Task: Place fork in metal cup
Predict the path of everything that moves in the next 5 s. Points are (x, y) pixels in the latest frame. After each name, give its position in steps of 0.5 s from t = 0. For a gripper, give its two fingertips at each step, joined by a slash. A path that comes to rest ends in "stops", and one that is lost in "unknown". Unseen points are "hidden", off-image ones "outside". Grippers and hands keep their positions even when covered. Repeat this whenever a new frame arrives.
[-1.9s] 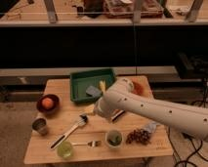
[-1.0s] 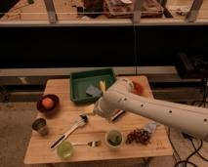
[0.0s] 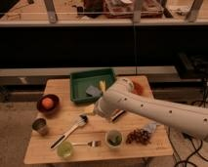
robot's right gripper: (107, 119)/(84, 114) (107, 119)/(84, 114) (107, 119)/(84, 114) (108, 118)/(87, 107) (109, 116)/(91, 102) (100, 122)/(85, 104) (97, 130)/(85, 111) (96, 140)/(86, 118) (93, 144)/(85, 122) (91, 149)/(84, 126) (89, 151)/(81, 129)

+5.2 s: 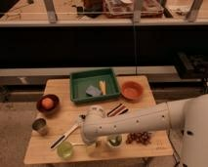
metal fork: (84, 144) (84, 144) (83, 145) (81, 148) (83, 151) stops
green plastic cup: (65, 150) (65, 150) (65, 154) (66, 162) hidden hidden hidden hidden hidden hidden hidden
robot's right gripper: (87, 149)/(81, 131) (87, 149)/(81, 134) (86, 146)/(83, 137) (82, 149)/(80, 140) (82, 142)/(79, 134) (91, 133)/(85, 121) (95, 143)/(84, 123) (97, 146)/(85, 126) (97, 151)/(86, 130) (95, 155)/(83, 133) (90, 155)/(82, 140)

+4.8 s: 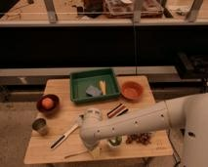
metal fork: (83, 152) (83, 152) (83, 152) (83, 152) (83, 152) (83, 152) (82, 151) (82, 151) (78, 143) (69, 134) (60, 124)
robot's right gripper: (93, 155)/(82, 136) (86, 154)/(82, 146) (86, 157)/(79, 146) (88, 158)/(78, 143) (89, 156)/(78, 142) (88, 152)/(81, 143) (85, 147)/(84, 146) (85, 147)/(84, 146) (83, 139)/(82, 138) (72, 121)/(71, 120) (57, 112)/(56, 111)

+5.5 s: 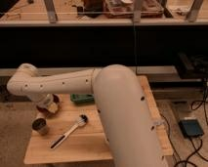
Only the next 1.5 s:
metal fork: (50, 114) (48, 113) (44, 116) (44, 117)
robot's right gripper: (53, 110)/(52, 109) (53, 108)/(52, 107) (50, 113)/(49, 112) (52, 115)/(45, 111)

